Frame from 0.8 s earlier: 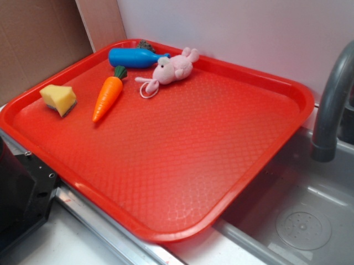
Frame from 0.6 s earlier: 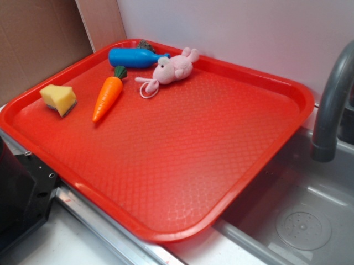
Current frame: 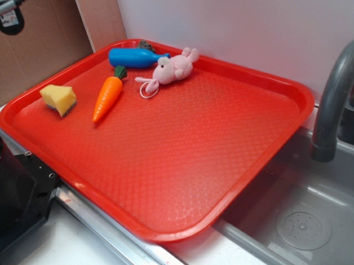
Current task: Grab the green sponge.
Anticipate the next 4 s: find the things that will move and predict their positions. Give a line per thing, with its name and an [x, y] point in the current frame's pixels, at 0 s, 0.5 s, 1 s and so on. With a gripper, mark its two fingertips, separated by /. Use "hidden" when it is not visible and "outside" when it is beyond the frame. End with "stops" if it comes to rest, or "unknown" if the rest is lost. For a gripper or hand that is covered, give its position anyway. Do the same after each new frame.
yellow and green sponge: [58, 100] [58, 100] [58, 100] [66, 92] hidden hidden hidden hidden [76, 2]
robot's right gripper: [23, 21]/[26, 35] [50, 36]/[36, 57] [56, 62]/[36, 86] [77, 98]/[59, 119] [83, 88]/[73, 100] [81, 38]/[78, 51] outside outside [100, 12]/[115, 16]

